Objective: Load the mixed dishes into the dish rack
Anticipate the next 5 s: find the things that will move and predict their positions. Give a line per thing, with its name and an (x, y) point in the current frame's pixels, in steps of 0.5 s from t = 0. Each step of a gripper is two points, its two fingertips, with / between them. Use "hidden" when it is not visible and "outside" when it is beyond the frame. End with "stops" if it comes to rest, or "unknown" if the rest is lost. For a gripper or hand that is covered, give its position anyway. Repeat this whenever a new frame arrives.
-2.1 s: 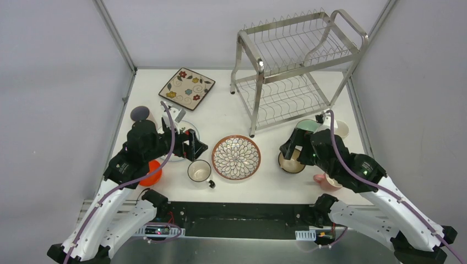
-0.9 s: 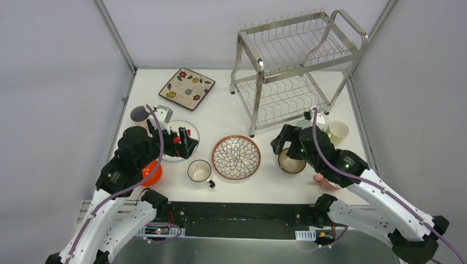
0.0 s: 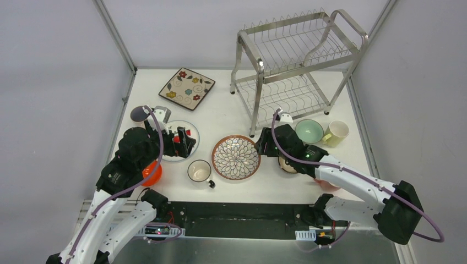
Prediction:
round petal-patterned plate with brown rim: (236, 158) (236, 158) (236, 158) (235, 157) (237, 158) (246, 160) (249, 163) (245, 159) (242, 154) (242, 142) (238, 124)
robot's left gripper: (174, 134)/(195, 139) (173, 134)/(194, 139) (174, 134)/(194, 139) (175, 134)/(195, 139) (175, 134)/(195, 139) (177, 135)/(197, 140) (178, 135)/(199, 140) (189, 140)/(207, 143) (196, 144)/(212, 146) (193, 139)/(210, 143) (187, 141)/(203, 147)
robot's right gripper: (255, 145)/(265, 145) (253, 151)/(262, 152) (252, 155)/(261, 155) (250, 155)/(255, 156) (253, 154)/(253, 154) (268, 157)/(268, 157) (270, 158)/(270, 158) (265, 156)/(265, 156) (262, 149)/(263, 149) (266, 138)/(266, 138) (262, 123)/(262, 123)

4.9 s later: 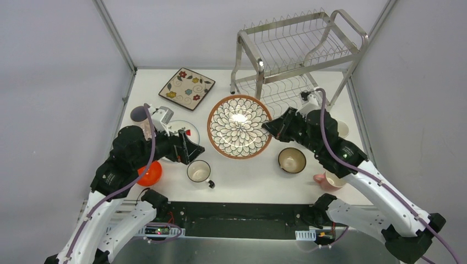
round petal-patterned plate with brown rim: (239, 127) (228, 104) (232, 70) (261, 35) (303, 17) (312, 16) (319, 11) (324, 13) (323, 19) stops
robot's right gripper: (264, 124)/(264, 124) (254, 102)/(254, 102) (261, 69)/(261, 69) (286, 42)/(286, 42) (328, 25)/(328, 25) (340, 17)/(340, 17) (347, 4)/(347, 4) (355, 1)/(355, 1) (351, 8)/(351, 8) stops

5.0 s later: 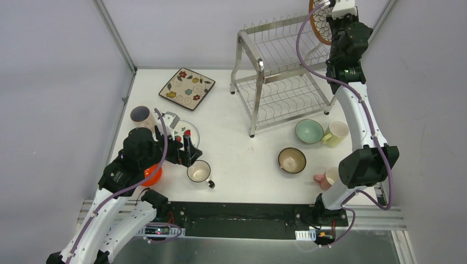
robot's left gripper: (183, 144)/(201, 151) (183, 144)/(202, 151) (183, 144)/(202, 151) (184, 144)/(202, 151) (181, 145)/(201, 150) (174, 132)/(196, 134) (179, 116)/(199, 117) (188, 108)/(200, 113) (191, 106)/(202, 112) (184, 107)/(198, 109) (188, 129)/(201, 129)
robot's right gripper: (352, 7)/(352, 7) (350, 11)/(352, 11) (350, 15)/(358, 14) (347, 21)/(380, 21) (334, 86)/(359, 93) (300, 134)/(318, 142) (291, 153)/(307, 159) (290, 157)/(305, 161) stops

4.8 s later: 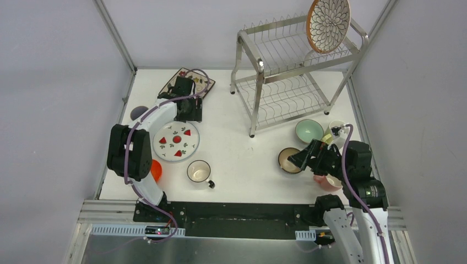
white ribbed mug with black handle: (200, 173) (200, 173) (200, 173) (201, 172) (204, 170) (209, 165) (214, 156) (218, 150) (220, 144) (222, 135) (222, 131)
robot's left gripper: (186, 121)/(199, 121) (186, 141)/(199, 140) (184, 162)/(196, 161) (186, 171)/(197, 170) (191, 171)/(198, 171) (198, 168)/(198, 168) (205, 148)/(205, 148) (207, 141)/(208, 142) (209, 134)/(209, 135) (208, 125)/(208, 125) (207, 121)/(207, 122)
robot's right gripper: (289, 156)/(304, 161) (288, 157)/(303, 162) (288, 157)/(303, 162) (288, 157)/(303, 162) (289, 157)/(303, 162) (287, 157)/(301, 163) (284, 155)/(295, 162) (280, 150)/(289, 159) (255, 155)/(262, 161) (233, 152)/(239, 157) (222, 142)/(226, 148)

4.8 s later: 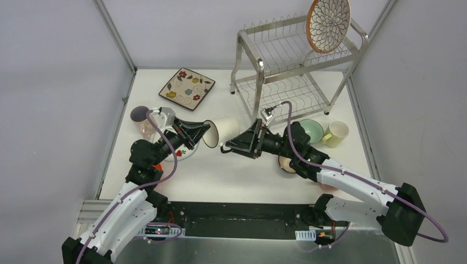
white ribbed mug with black handle: (222, 132) (221, 130) (221, 129) (222, 129) (223, 130) (225, 132) (237, 132) (250, 137) (263, 145) (279, 138) (290, 122)
robot's left gripper: (207, 123)/(208, 123) (207, 121)/(207, 121) (207, 121)/(207, 122) (207, 122)/(208, 122) (207, 123)/(208, 123) (210, 125)/(210, 127) (210, 126)/(213, 131) (205, 123)/(215, 139) (200, 124)/(214, 139) (194, 129)/(211, 138) (188, 131)/(206, 139)
robot's right gripper: (226, 143)/(230, 149) (220, 141)/(221, 146) (220, 141)/(220, 146) (218, 142)/(218, 147) (219, 145)/(219, 147) (222, 148)/(222, 150) (235, 144)/(235, 146) (245, 152)/(245, 153) (256, 160)/(256, 162) (272, 151)/(273, 152) (281, 136)/(284, 137)

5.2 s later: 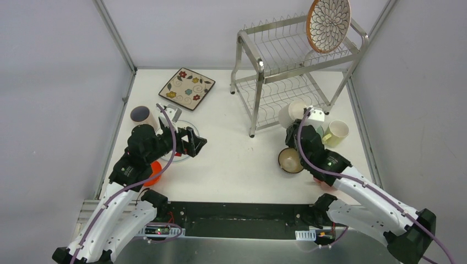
white ribbed mug with black handle: (293, 114) (294, 106) (295, 98) (295, 90) (294, 82) (293, 76) (293, 74) stops
robot's right gripper: (288, 129)/(291, 129) (291, 124)/(294, 124) (292, 116)/(294, 116) (292, 109)/(294, 109) (292, 101)/(294, 101) (290, 96)/(298, 97) (292, 96)/(294, 96) (294, 90)/(296, 90) (295, 85)/(297, 85) (293, 89)/(301, 90) (288, 96)/(295, 98)

